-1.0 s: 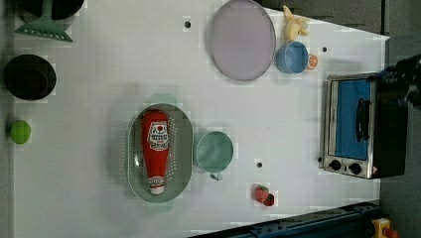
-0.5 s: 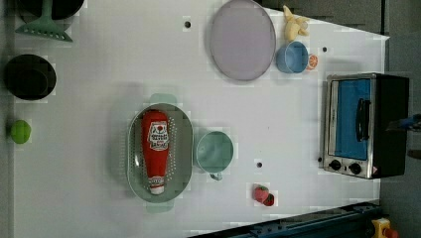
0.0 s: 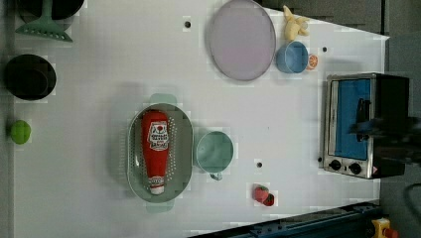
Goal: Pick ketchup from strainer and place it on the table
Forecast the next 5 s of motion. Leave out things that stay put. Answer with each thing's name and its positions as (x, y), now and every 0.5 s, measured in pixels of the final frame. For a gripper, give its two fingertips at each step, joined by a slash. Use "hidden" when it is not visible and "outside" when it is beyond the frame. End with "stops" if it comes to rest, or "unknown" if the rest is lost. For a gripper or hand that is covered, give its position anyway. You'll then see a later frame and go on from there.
red ketchup bottle: (156, 149) (156, 149) (156, 149) (156, 149) (156, 148) (159, 145) (159, 141) (176, 131) (211, 120) (273, 96) (337, 92)
green oval strainer: (160, 153) (160, 153) (160, 153) (160, 153) (161, 153) (165, 150) (164, 145) (162, 141) stops
black robot gripper: (349, 129)/(376, 152) (254, 140)/(292, 149) (197, 161)/(232, 167) (166, 160)/(197, 164) (156, 164)/(183, 165) (151, 158)/(175, 159) (148, 151)/(169, 153) (164, 143)/(186, 146) (198, 134)/(223, 139) (265, 106)/(288, 106) (335, 94)/(353, 90)

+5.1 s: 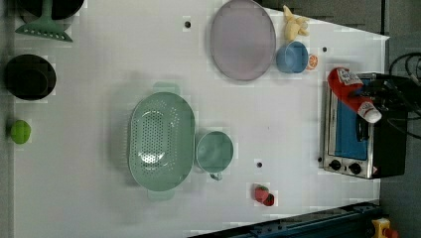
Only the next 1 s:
red ketchup bottle: (352, 93) (320, 108) (291, 122)
black robot gripper: (351, 94)/(368, 89) (319, 110)/(334, 106) (289, 125)/(303, 122)

